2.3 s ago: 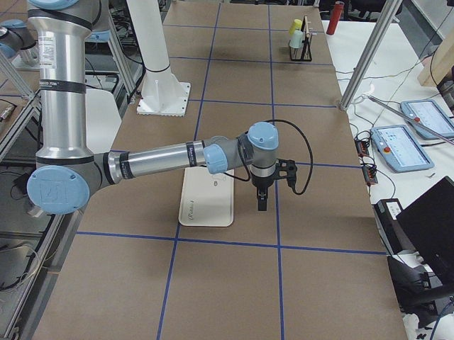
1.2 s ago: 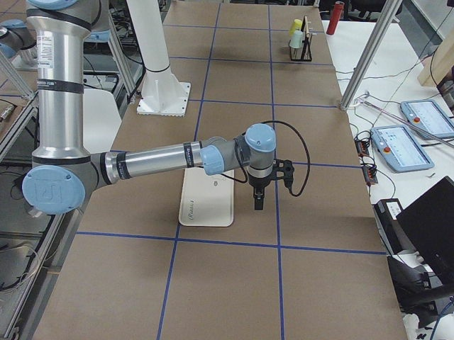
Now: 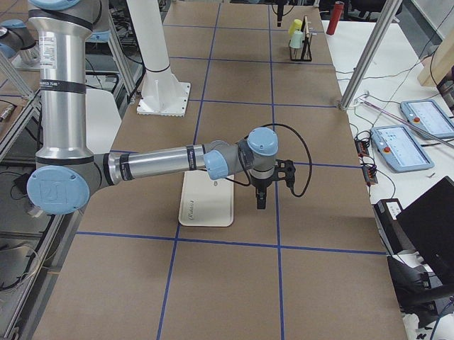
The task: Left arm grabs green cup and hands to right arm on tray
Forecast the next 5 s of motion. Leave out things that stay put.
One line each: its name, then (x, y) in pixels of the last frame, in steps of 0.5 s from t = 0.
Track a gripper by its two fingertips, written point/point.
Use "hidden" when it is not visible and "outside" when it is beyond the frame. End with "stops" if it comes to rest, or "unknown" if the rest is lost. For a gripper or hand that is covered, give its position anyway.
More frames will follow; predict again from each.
robot's left gripper: (278, 22)/(277, 29) (289, 28)/(289, 37) (291, 33)/(291, 42) (292, 35)/(292, 44) (294, 36)/(294, 45) (294, 36)/(295, 45) (296, 36)/(296, 44) (298, 36)/(298, 44) (299, 36)/(299, 42) (300, 30)/(300, 36) (294, 22)/(294, 28)
robot's right gripper: (260, 185)/(261, 206) (260, 185)/(261, 206) (261, 185)/(262, 206) (261, 184)/(262, 206) (261, 184)/(262, 205) (261, 183)/(262, 205) (261, 182)/(262, 204) (261, 182)/(262, 203) (261, 182)/(262, 203) (261, 180)/(263, 202) (264, 176)/(266, 198)

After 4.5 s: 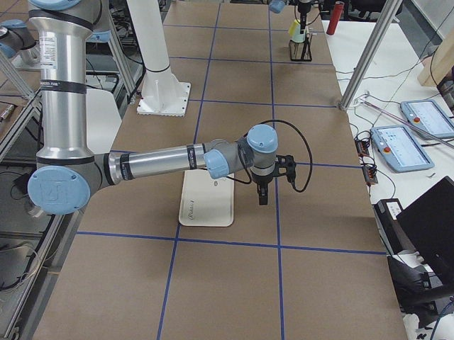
pale green cup: (299, 33) (289, 36) (279, 38) (269, 40) (262, 41) (255, 42) (252, 39) (250, 39) (247, 41) (244, 43) (242, 44)
robot's left gripper: (300, 29)/(300, 35) (294, 21)/(294, 27) (282, 23)/(284, 27) (268, 40)/(273, 42) (260, 48)/(266, 46) (254, 45)/(261, 40) (250, 42)/(258, 34) (246, 42)/(255, 33) (242, 45)/(251, 36) (241, 47)/(250, 38) (240, 50)/(250, 40)
robot's right gripper: (261, 180)/(263, 202) (264, 175)/(267, 197) (273, 154)/(278, 174) (274, 130)/(277, 149) (271, 103)/(271, 123) (261, 73)/(259, 93) (251, 60)/(247, 79) (248, 54)/(243, 72) (244, 50)/(239, 67) (240, 48)/(236, 63) (237, 50)/(234, 61)

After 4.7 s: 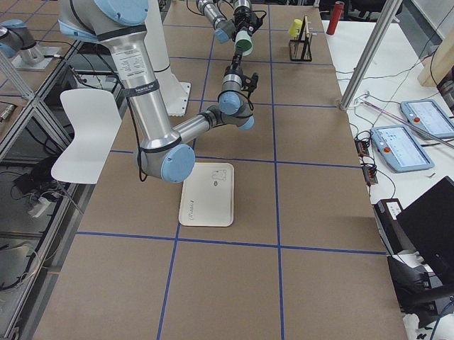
pale green cup: (243, 43) (241, 45) (238, 47) (236, 47) (234, 59) (232, 73) (226, 108) (232, 140) hidden hidden hidden
robot's left gripper: (241, 48)/(250, 38) (240, 51)/(249, 42) (236, 53)/(246, 44) (235, 54)/(245, 45) (234, 53)/(247, 40) (240, 53)/(252, 40) (247, 55)/(258, 44) (249, 58)/(260, 48) stops
robot's right gripper: (239, 49)/(235, 62) (236, 51)/(234, 59) (236, 52)/(234, 58) (234, 54)/(234, 55) (233, 57)/(233, 58) (230, 81)/(230, 81) (225, 121)/(225, 122) (235, 147)/(235, 148) (232, 183)/(232, 184) (221, 186)/(221, 187) (210, 187)/(210, 188)

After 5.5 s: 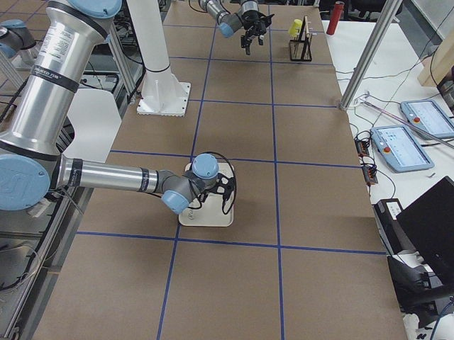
robot's left gripper: (249, 57)/(261, 48) (249, 57)/(261, 48) (250, 56)/(262, 47) (263, 42)/(273, 33) (272, 21)/(278, 17) (278, 4)/(280, 6) outside/(268, 1) outside outside/(249, 0) outside/(248, 1) outside/(245, 1)
robot's right gripper: (208, 192)/(208, 193) (208, 191)/(207, 195) (211, 174)/(204, 194) (227, 170)/(221, 192) (248, 176)/(245, 199) (263, 178)/(264, 201) (266, 180)/(268, 202) (263, 182)/(265, 203) (256, 187)/(258, 210) (251, 194)/(252, 218) (246, 197)/(246, 221)

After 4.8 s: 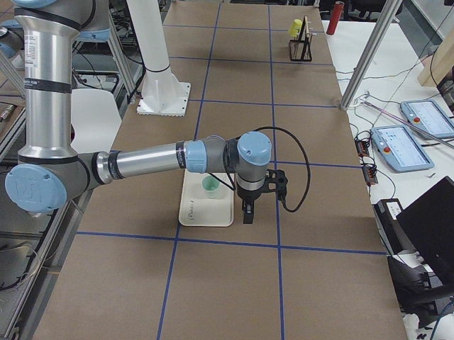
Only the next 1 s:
robot's right gripper: (247, 196)/(247, 220) (244, 197)/(243, 221) (235, 201)/(234, 225)

